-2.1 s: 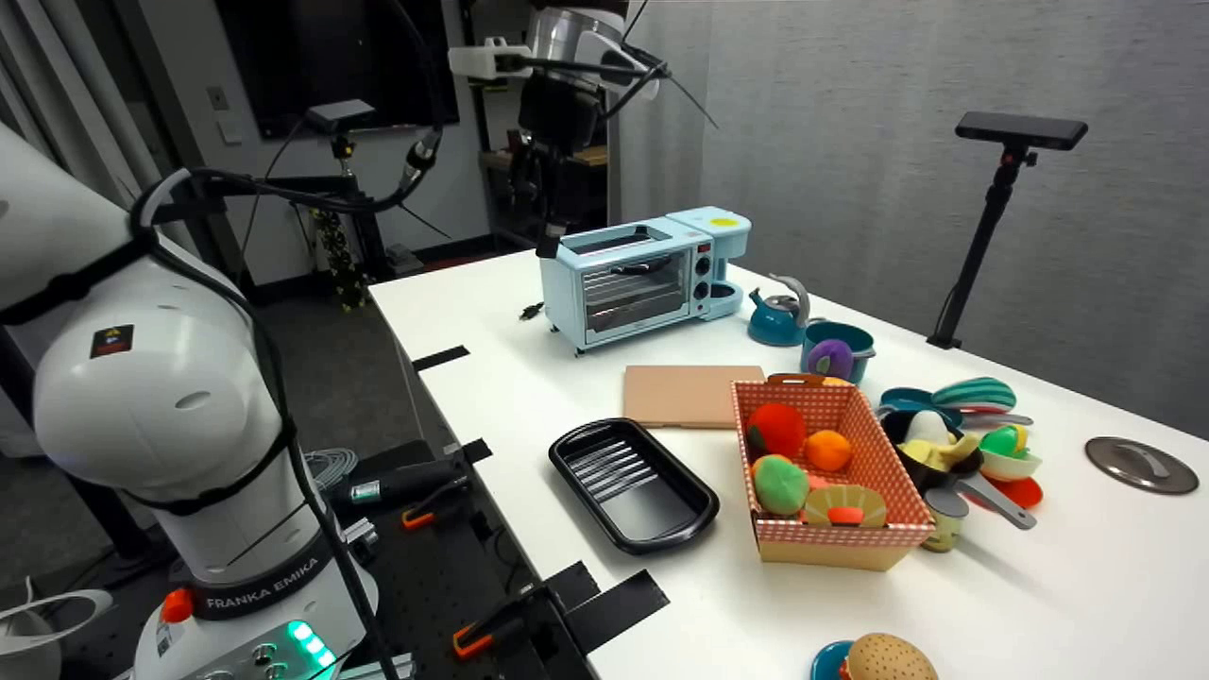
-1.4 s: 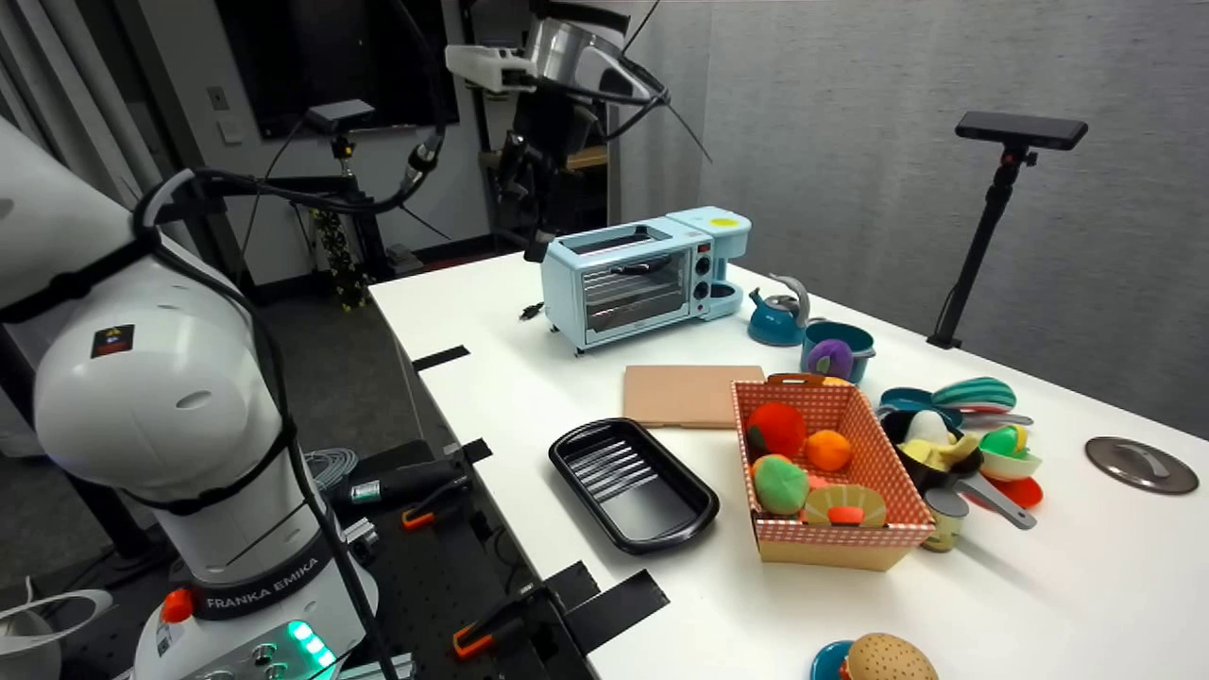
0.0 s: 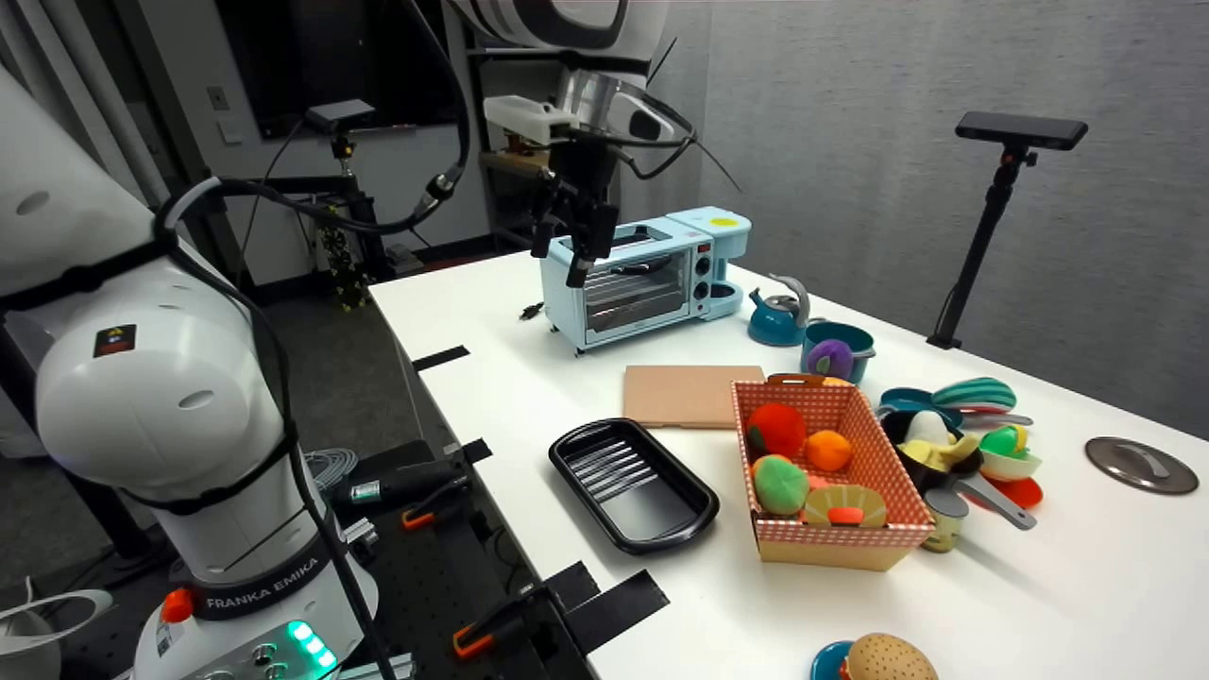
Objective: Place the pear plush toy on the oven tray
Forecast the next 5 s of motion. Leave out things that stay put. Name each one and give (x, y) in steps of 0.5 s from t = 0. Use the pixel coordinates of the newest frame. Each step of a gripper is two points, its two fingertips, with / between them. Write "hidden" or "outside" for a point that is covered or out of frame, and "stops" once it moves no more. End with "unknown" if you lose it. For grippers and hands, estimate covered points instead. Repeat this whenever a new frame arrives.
gripper: (574, 285)/(541, 259) (632, 296)/(600, 272) (700, 321)/(669, 295) (744, 342)/(711, 314) (749, 342)/(715, 314) (749, 341)/(715, 314) (755, 357)/(722, 328) (787, 400)/(756, 367) (775, 436)/(745, 403) (767, 448)/(739, 413) (754, 445)/(729, 409)

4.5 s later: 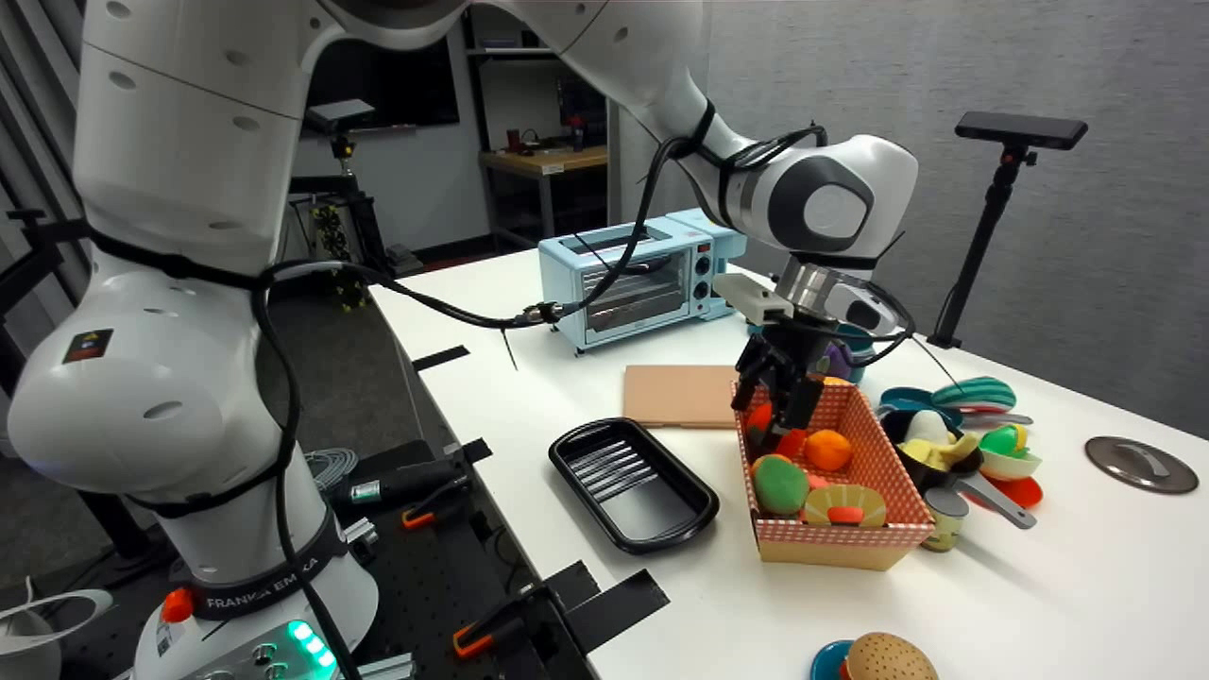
gripper: (766, 448)/(739, 413) (753, 446)/(729, 409) (742, 447)/(722, 407) (738, 418)/(716, 382) (737, 386)/(712, 354) (766, 422)/(744, 383) (778, 484)/(764, 434) (781, 530)/(772, 473) (818, 516)/(802, 462) (830, 470)/(808, 423) (805, 483)/(785, 438)

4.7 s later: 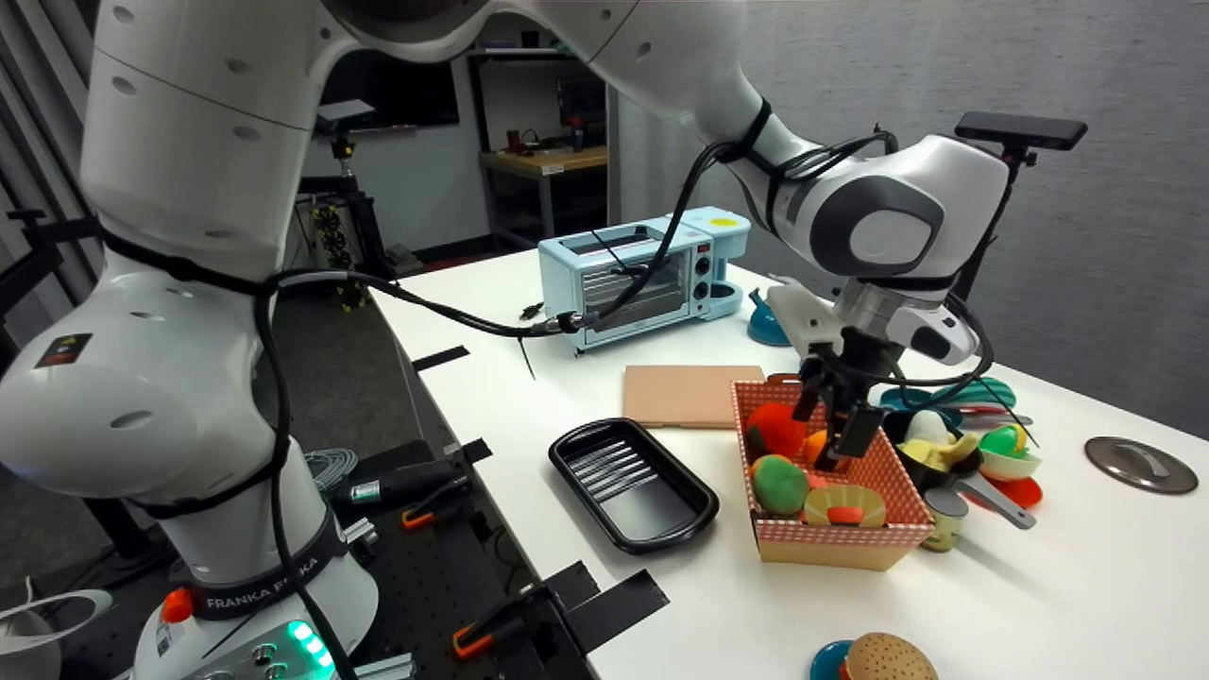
green pear plush toy: (780, 485) (777, 488) (768, 487) (751, 467) (746, 455) (830, 464) (852, 467) stops
red checkered basket: (829, 474) (827, 475) (816, 475) (777, 464) (779, 456) (813, 466) stops
red plush fruit: (774, 429) (773, 429) (770, 427) (761, 415) (752, 413) (763, 421) stops
toy orange: (826, 450) hidden hidden hidden (801, 429) (817, 444) stops
yellow toy pineapple ring: (844, 508) (841, 508) (823, 505) (752, 481) (763, 479) (826, 498) stops
gripper: (822, 469)/(800, 424) (802, 488)/(783, 442) (794, 488)/(775, 442) (732, 481)/(718, 437) (665, 471)/(658, 429) (632, 477)/(627, 435) (638, 459)/(633, 418) (690, 403)/(678, 363) (770, 416)/(757, 370) (819, 457)/(802, 409) (847, 417)/(822, 377)

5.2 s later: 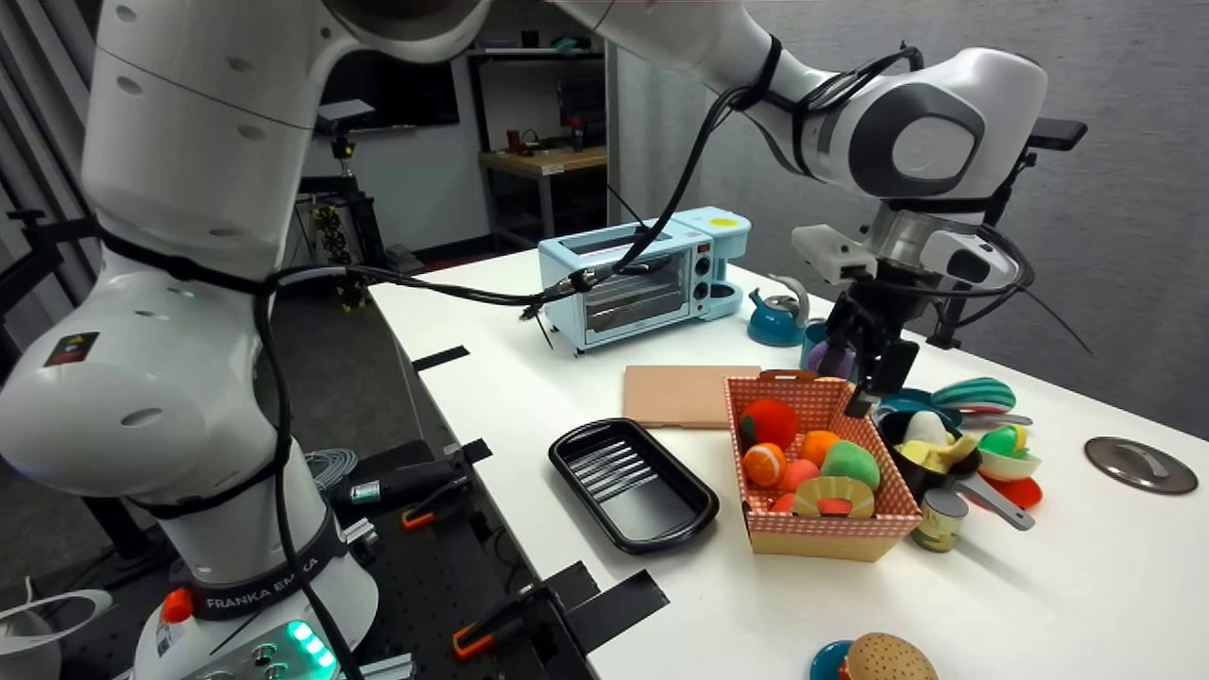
green pear plush toy: (852, 467) (852, 467) (852, 467) (850, 465) (844, 459) (830, 441) (760, 419) (685, 397) (610, 374) (576, 446) (546, 509)
gripper: (853, 416)/(827, 378) (855, 450)/(829, 411) (842, 478)/(817, 438) (835, 489)/(814, 451) (825, 482)/(817, 467) (815, 458)/(810, 452) (753, 399)/(749, 394) (678, 379)/(674, 374) (597, 388)/(594, 383) (556, 391)/(546, 371) (553, 383)/(535, 354)

